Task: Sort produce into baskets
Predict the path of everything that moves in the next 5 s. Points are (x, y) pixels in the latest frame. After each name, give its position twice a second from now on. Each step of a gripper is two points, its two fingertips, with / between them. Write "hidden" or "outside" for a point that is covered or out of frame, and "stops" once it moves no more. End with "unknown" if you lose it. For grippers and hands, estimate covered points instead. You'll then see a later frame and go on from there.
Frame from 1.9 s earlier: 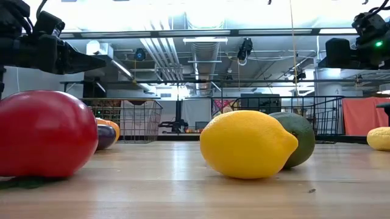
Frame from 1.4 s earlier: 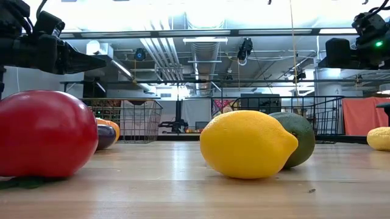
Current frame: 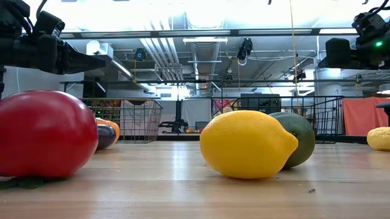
robot's left gripper: (106, 64)/(105, 64) (106, 63)/(105, 62) (105, 44)/(102, 31) (107, 42)/(104, 28) (111, 44)/(111, 32) (68, 69)/(60, 62) (52, 74)/(43, 68) (50, 79)/(38, 71) (46, 84)/(28, 74) (51, 83)/(25, 67) (47, 90)/(22, 79)
robot's right gripper: (318, 67)/(338, 65) (317, 62)/(338, 70) (318, 58)/(336, 73) (307, 43)/(318, 62) (282, 35)/(295, 49) (279, 62)/(295, 63) (275, 80)/(292, 77) stops

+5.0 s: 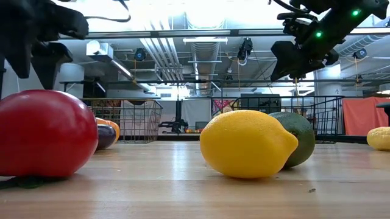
robot's left gripper: (47, 90)/(22, 79) (55, 91)/(30, 84) (55, 90)/(31, 81) (60, 89)/(36, 77) (55, 90)/(29, 79) (43, 106)/(14, 102) (43, 117)/(12, 117) (40, 124)/(14, 123) (40, 117)/(18, 115) (75, 76)/(62, 71) (139, 10)/outside

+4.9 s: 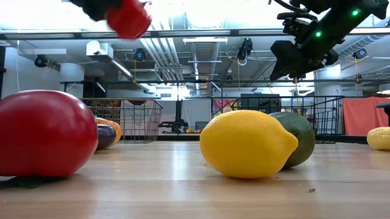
red bell pepper: (129, 18) (137, 14) (146, 9) (155, 5) (170, 3) (179, 10) (161, 45) (136, 52) (120, 68) (102, 78) (113, 88)
robot's left gripper: (131, 18)/(124, 5) (144, 3)/outside (150, 1)/outside (154, 5)/outside outside (178, 14)/(184, 4) (155, 46)/(158, 45) (135, 50)/(135, 50) (121, 65)/(118, 67) (105, 74)/(99, 76) (113, 81)/(108, 84)
robot's right gripper: (272, 80)/(289, 78) (272, 80)/(289, 78) (267, 76)/(283, 74) (264, 74)/(280, 72) stops

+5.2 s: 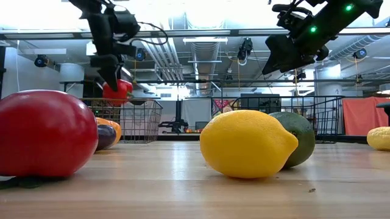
red bell pepper: (118, 92) (122, 102) (126, 112) (126, 119) (124, 120) (125, 120) (126, 120) (126, 122) (124, 123) (120, 126) (119, 127)
robot's left gripper: (120, 88)/(117, 92) (132, 105)/(130, 109) (130, 109)/(128, 113) (128, 115)/(127, 118) (120, 117)/(128, 118) (121, 116)/(131, 117) (122, 116)/(134, 117) (121, 118)/(132, 119) (116, 121)/(127, 123) (114, 122)/(124, 124) (115, 122)/(122, 125)

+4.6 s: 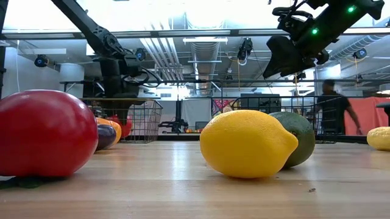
robot's left gripper: (114, 122)/(123, 124) (115, 122)/(122, 125) (117, 123)/(122, 125) (118, 123)/(126, 124) (120, 122)/(127, 123) (118, 124)/(126, 125) (117, 125)/(125, 126) (116, 123)/(124, 124) (125, 98)/(135, 97) (134, 56)/(142, 51) (133, 50)/(140, 38)
robot's right gripper: (265, 77)/(281, 76) (265, 77)/(281, 76) (265, 77)/(281, 76) (265, 77)/(281, 76) (265, 77)/(281, 76) (265, 77)/(281, 76) (265, 77)/(281, 76) (265, 77)/(281, 76) (265, 78)/(280, 76) (264, 80)/(278, 80) (257, 59)/(256, 68)

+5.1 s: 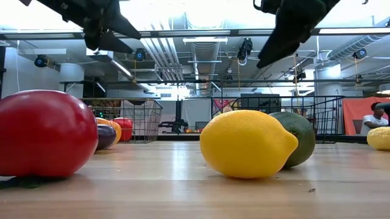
orange carrot: hidden hidden hidden hidden hidden hidden (230, 88) (190, 12) (189, 7) stops
robot's left gripper: (133, 51)/(140, 38) (135, 53)/(142, 38) (139, 57)/(147, 43) (143, 51)/(150, 38) (146, 52)/(153, 40) (152, 49)/(157, 37) (160, 32)/(159, 13) (161, 28)/(158, 6) (187, 10)/outside (188, 2)/outside (187, 0)/outside
robot's right gripper: (260, 61)/(258, 69) (299, 95)/(287, 96) (295, 129)/(287, 124) (288, 147)/(283, 140) (287, 152)/(284, 148) (289, 150)/(288, 149) (248, 104)/(247, 106) (194, 32)/(194, 34) (191, 27)/(192, 29) (192, 30)/(193, 32) (192, 30)/(193, 32)

